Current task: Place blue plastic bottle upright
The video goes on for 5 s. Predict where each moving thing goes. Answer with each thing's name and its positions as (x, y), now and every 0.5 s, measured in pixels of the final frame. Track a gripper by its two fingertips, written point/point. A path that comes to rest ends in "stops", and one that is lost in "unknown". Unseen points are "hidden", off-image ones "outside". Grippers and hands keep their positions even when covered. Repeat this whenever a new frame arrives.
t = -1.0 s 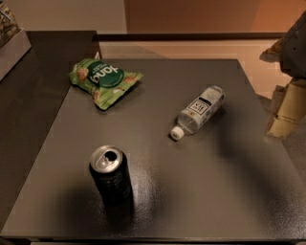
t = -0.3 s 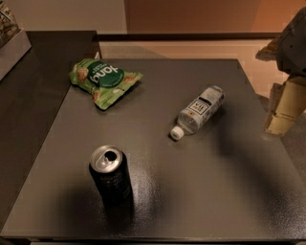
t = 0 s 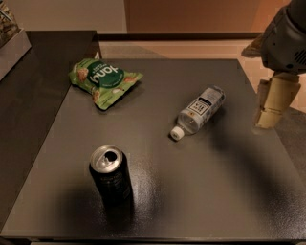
clear plastic bottle with white cap: (199, 111) (199, 111) (199, 111) (199, 111) (199, 111) (199, 111) (199, 111) (201, 113) (203, 114) (200, 106) (196, 94)
robot gripper with beige fingers: (242, 54)/(259, 131) (220, 54)/(241, 125) (198, 59)/(229, 123) (189, 68)/(230, 127) (177, 79)/(229, 131) (172, 90)/(229, 137) (169, 98)/(227, 141) (176, 105)/(215, 136) (183, 112)/(203, 131) (179, 100)/(197, 121) (176, 84)/(191, 106)

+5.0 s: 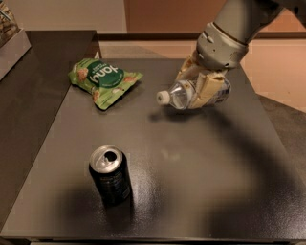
clear plastic bottle with white cap: (196, 94) (192, 85) (188, 77) (186, 69) (189, 64) (191, 62) (191, 66) (191, 70) (190, 74) (191, 77) (190, 78)
robot gripper with beige fingers: (176, 84)/(191, 106) (175, 75)/(185, 95) (174, 65)/(180, 84) (175, 56)/(177, 74) (181, 49)/(180, 67) (187, 48)/(184, 64) (190, 52)/(186, 67) (191, 57)/(187, 71) (192, 62)/(187, 76) (193, 64)/(188, 78) (192, 66)/(188, 80)

